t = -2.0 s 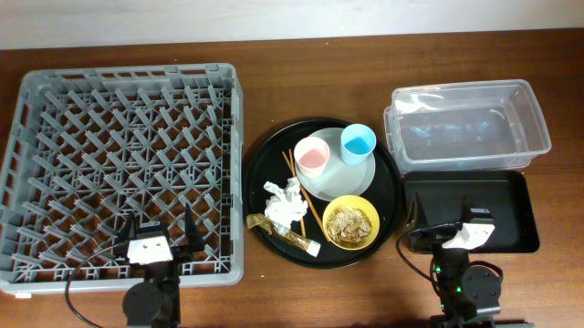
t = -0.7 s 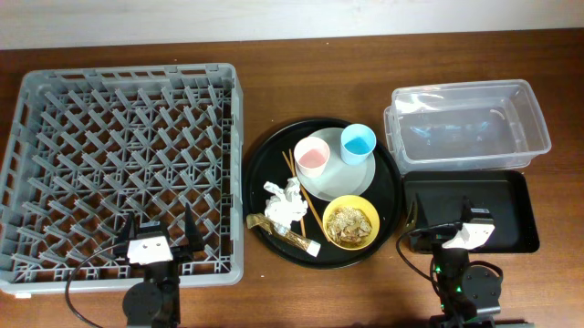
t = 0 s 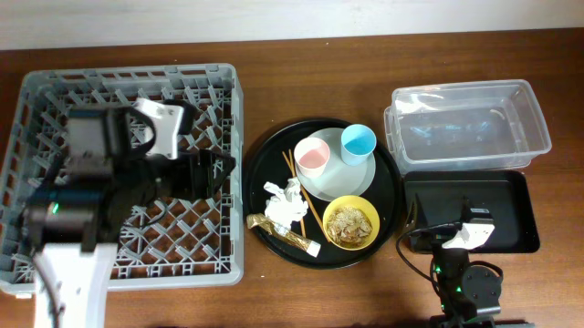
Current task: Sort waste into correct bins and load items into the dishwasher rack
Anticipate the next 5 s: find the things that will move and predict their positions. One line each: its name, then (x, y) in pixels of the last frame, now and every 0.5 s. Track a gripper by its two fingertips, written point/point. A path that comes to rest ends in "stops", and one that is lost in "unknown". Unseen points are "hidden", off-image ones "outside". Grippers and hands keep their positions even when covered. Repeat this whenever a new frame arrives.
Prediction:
yellow bowl: (351, 222) (351, 222) (351, 222) hidden (433, 187) (444, 193) (450, 187) (456, 185) (370, 219) (351, 226) (351, 226)
food scraps: (349, 226) (349, 226) (349, 226) hidden (440, 192) (455, 219) (454, 221) (451, 217) stops
robot's left gripper: (198, 155)/(233, 160) (213, 177)/(254, 179) (213, 177)/(254, 179) (213, 177)/(255, 179) (213, 177)/(255, 179) (213, 177)/(255, 179) (213, 177)/(255, 179) (213, 177)/(255, 179) (213, 177)/(255, 180) (213, 177)/(255, 180) (134, 187)/(180, 167)
robot's right gripper: (415, 195)/(461, 198) (423, 190)/(476, 187) (334, 224)/(348, 221) (325, 235)/(326, 234) (388, 185)/(388, 185) (447, 181)/(447, 181) (461, 180)/(461, 180) (456, 170)/(456, 171) (343, 218)/(344, 218) (326, 205)/(342, 200) (275, 209)/(301, 198)

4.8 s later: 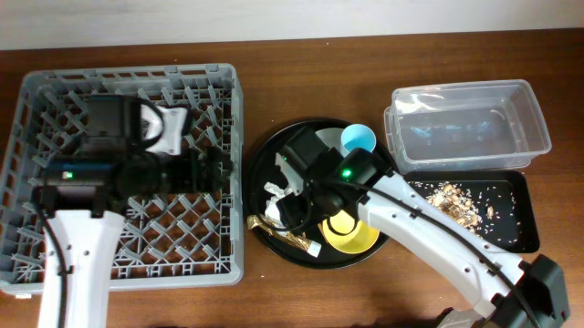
crumpled white napkin: (286, 203) hidden (450, 133) (455, 134) (458, 135) stops
gold wrapper: (284, 234) (285, 234) (291, 234) (293, 233) (291, 235) (366, 174) (435, 122) (429, 133) stops
grey dishwasher rack: (123, 177) (123, 177) (123, 177) (123, 177) (123, 177) (123, 177) (123, 177) (123, 177) (120, 177) (115, 179) (111, 180)
robot's left gripper: (198, 169)/(242, 169) (133, 188)/(179, 168) stops
robot's right gripper: (284, 221)/(307, 208) (274, 214)/(294, 205) (415, 115)/(415, 115) (352, 163)/(369, 159) (275, 245)/(288, 225) (276, 199)/(276, 199) (428, 106)/(466, 120) (220, 166)/(236, 164) (225, 166)/(226, 166) (206, 172)/(219, 171) (378, 171)/(378, 171)

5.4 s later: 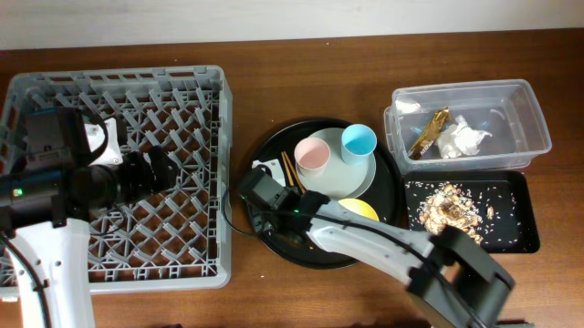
yellow bowl: (351, 226) (345, 229) (343, 230) stops
food scraps: (451, 217) (451, 217) (451, 217) (451, 217) (451, 217) (451, 217) (451, 217) (451, 217) (446, 220) (439, 224) (440, 220)
pink cup: (312, 157) (307, 159) (305, 159) stops
round black tray: (324, 193) (318, 195) (317, 196) stops
rectangular black tray: (471, 212) (471, 212) (471, 212) (471, 212) (471, 212) (471, 212) (471, 212) (471, 212) (465, 215) (458, 219) (459, 215)
robot's right gripper: (264, 201)/(264, 201) (246, 216)/(246, 216) (248, 205)/(248, 205) (241, 214)/(241, 214) (445, 92)/(445, 92) (408, 143)/(409, 143) (392, 149)/(392, 149) (455, 185)/(455, 185) (396, 222)/(396, 222) (388, 210)/(403, 212) (394, 222)/(394, 222)

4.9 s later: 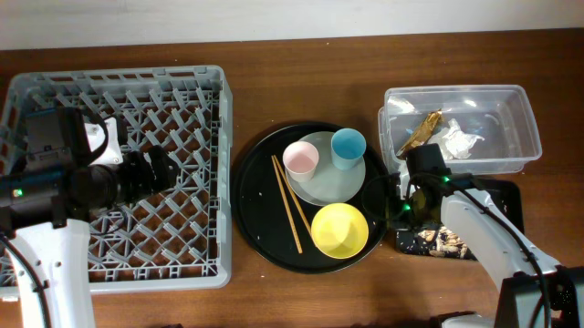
pink cup: (300, 160) (300, 160) (300, 160) (300, 149) (301, 115) (294, 131) (285, 141) (234, 131) (192, 128) (197, 134) (202, 140)
blue cup: (348, 149) (348, 149) (348, 149) hidden (348, 149) (348, 149) (348, 149) (348, 149) (340, 140) (325, 125) (308, 115)
robot's left gripper: (131, 188)/(177, 168) (131, 188)/(177, 168) (131, 188)/(177, 167) (131, 188)/(177, 168) (131, 188)/(177, 167) (224, 132)/(234, 159) (279, 140)/(290, 175) (172, 147)/(198, 145) (166, 140)/(209, 133) (162, 145)/(208, 136) (219, 142)/(249, 143)
robot's right gripper: (394, 222)/(394, 222) (395, 223)/(396, 223) (410, 166)/(449, 161) (272, 182)/(288, 166) (284, 131)/(284, 131) (323, 134)/(323, 134) (303, 146)/(303, 146) (358, 124)/(372, 108) (373, 147)/(406, 137) (330, 150)/(344, 146) (315, 118)/(315, 118)

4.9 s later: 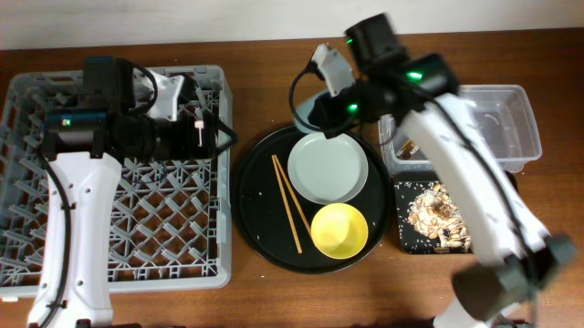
yellow bowl: (339, 231) (339, 231) (339, 231) (339, 231) (339, 231) (339, 231) (339, 231) (333, 229) (284, 213) (213, 200) (197, 216)
blue cup: (313, 112) (276, 138) (252, 138) (187, 171) (199, 181) hidden (202, 183) stops
robot's left gripper: (199, 142)/(237, 138) (276, 128)/(272, 155) (245, 138)/(257, 146) (168, 177)/(194, 171) (165, 177)/(209, 165) (230, 180)/(271, 185) (357, 242)/(375, 256) (350, 251)/(358, 257) (315, 187)/(315, 187) (202, 209)/(202, 209) (170, 221)/(172, 217)
robot's right gripper: (311, 119)/(311, 119) (295, 149)/(295, 149) (329, 136)/(334, 118) (349, 163)/(378, 147) (349, 163)/(378, 147) (367, 163)/(407, 160) (462, 138)/(508, 157) stops

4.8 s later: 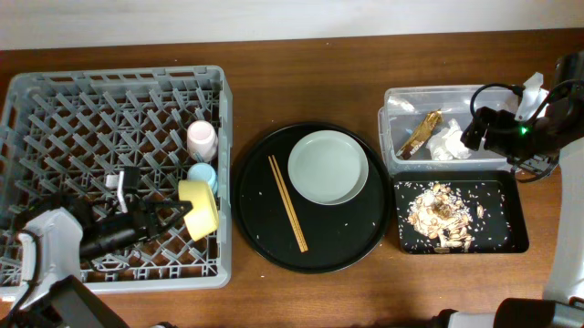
yellow bowl: (198, 210) (196, 227) (194, 242) (192, 243) stops
wooden chopstick: (286, 204) (286, 204) (286, 204) (286, 204) (286, 204) (285, 204) (157, 113) (159, 140) hidden hidden (162, 155)
robot's left gripper: (193, 204)/(193, 204) (131, 201)/(146, 187) (218, 221)/(218, 221) (169, 238)/(169, 238) (289, 208)/(297, 207) (286, 213)/(286, 213) (165, 139)/(165, 139) (158, 144)/(158, 144) (156, 148)/(169, 147) (264, 162)/(269, 162) (298, 222)/(310, 220)

